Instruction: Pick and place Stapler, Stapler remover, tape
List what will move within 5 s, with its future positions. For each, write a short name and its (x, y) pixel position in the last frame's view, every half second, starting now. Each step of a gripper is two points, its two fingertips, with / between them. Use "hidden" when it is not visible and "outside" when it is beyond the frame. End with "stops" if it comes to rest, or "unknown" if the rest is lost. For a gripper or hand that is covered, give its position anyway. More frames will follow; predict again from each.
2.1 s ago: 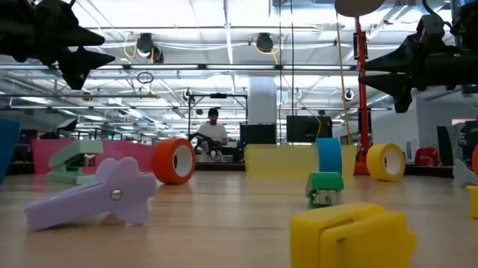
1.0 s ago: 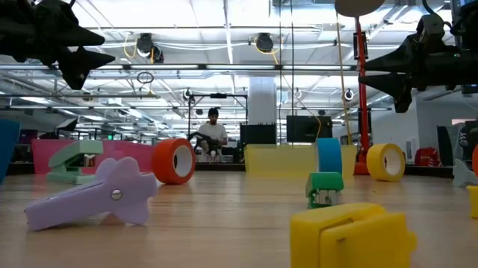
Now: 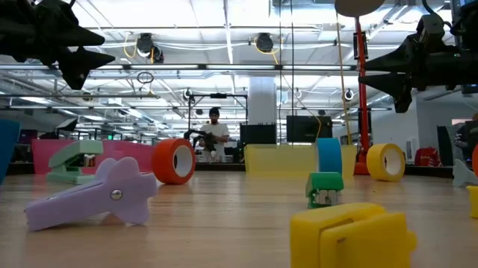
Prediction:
robot's right gripper: (360, 83)/(358, 94) (359, 82)/(358, 93) outside/(374, 11) outside outside outside outside outside outside outside outside

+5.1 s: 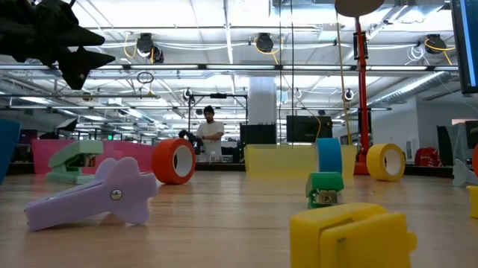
black stapler: hidden hidden hidden hidden hidden (363, 20) (287, 34) (279, 63) (286, 103) (298, 126) (303, 133)
robot's left gripper: (114, 59)/(106, 42) (114, 59)/(106, 42) (114, 59)/(106, 42) (114, 58)/(106, 41) (116, 26)/(106, 3) (113, 2)/outside (115, 8)/outside (116, 12)/outside stops
robot's right gripper: outside outside outside outside outside (359, 14)/(349, 29) (302, 58)/(303, 57) (293, 80)/(297, 79) (301, 124)/(308, 125) (315, 134)/(322, 133) (318, 142)/(324, 141)

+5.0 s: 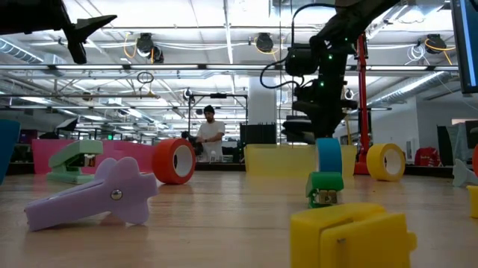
black stapler: (303, 133) (296, 133) (293, 139) (297, 153) (298, 152) (295, 154) (293, 161) (292, 164) hidden hidden hidden
robot's right gripper: (318, 142)/(324, 141) (313, 143)/(315, 141) (315, 146)/(315, 143) (320, 161)/(319, 158) (327, 160)/(326, 158) (320, 159)/(318, 157) (315, 165)/(313, 163) (316, 166)/(313, 162) (317, 161)/(312, 154) (311, 130)/(304, 123) (309, 70)/(307, 73)

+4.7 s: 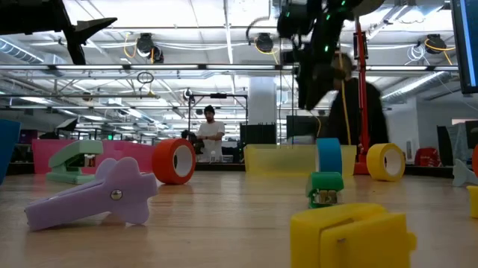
robot's left gripper: (117, 17)/outside (117, 17)/outside (116, 11)/outside outside (147, 40)/(146, 22) (90, 92)/(75, 86) (88, 114)/(67, 112) (76, 133)/(53, 132) (72, 147)/(49, 149) (77, 149)/(55, 150) (82, 149)/(61, 150)
robot's right gripper: (307, 109)/(302, 107) (320, 52)/(320, 58) (341, 41)/(344, 52) (352, 36)/(353, 50) (359, 27)/(359, 42) (359, 27)/(359, 42) stops

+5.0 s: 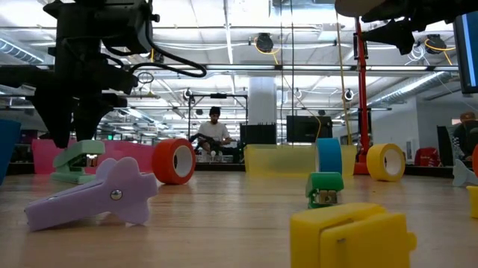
mint green stapler: (78, 162) (81, 163) (80, 163) (77, 163) (90, 125) (126, 71) (185, 54) (214, 53) (222, 53) (225, 53) (227, 53)
robot's left gripper: (82, 149)/(61, 150) (90, 150)/(69, 149) (89, 150)/(70, 150) (71, 177)/(51, 178) (83, 155)/(73, 155) (120, 85)/(115, 80) (186, 64)/(186, 59) (211, 69)/(213, 65) (216, 67)/(219, 63) stops
robot's right gripper: (358, 23)/(358, 39) (358, 23)/(358, 39) (358, 23)/(358, 39) (358, 23)/(358, 39) (358, 23)/(358, 39) (352, 25)/(353, 41) (299, 20)/(298, 34) (271, 24)/(270, 34) (249, 24)/(247, 35) (235, 26)/(234, 37) (233, 29)/(232, 39)

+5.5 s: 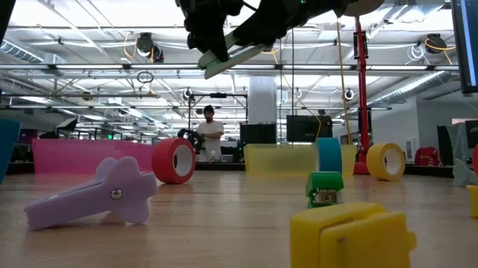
mint green stapler: (230, 54) (230, 54) (236, 69) (264, 99) (281, 128) (292, 143) (297, 149) (300, 156) hidden hidden hidden
robot's left gripper: (223, 67)/(225, 63) (222, 67)/(224, 63) (220, 71)/(227, 62) (187, 83)/(195, 76) (188, 88)/(198, 83) (162, 71)/(173, 50) (156, 68)/(167, 45) (159, 71)/(170, 49) stops
robot's right gripper: (232, 35)/(231, 42) (232, 38)/(232, 42) (238, 53)/(239, 55) (269, 90)/(270, 90) (280, 117)/(281, 117) (285, 132)/(286, 131) (294, 139)/(295, 139) (297, 148)/(298, 147) (305, 154)/(306, 153) stops

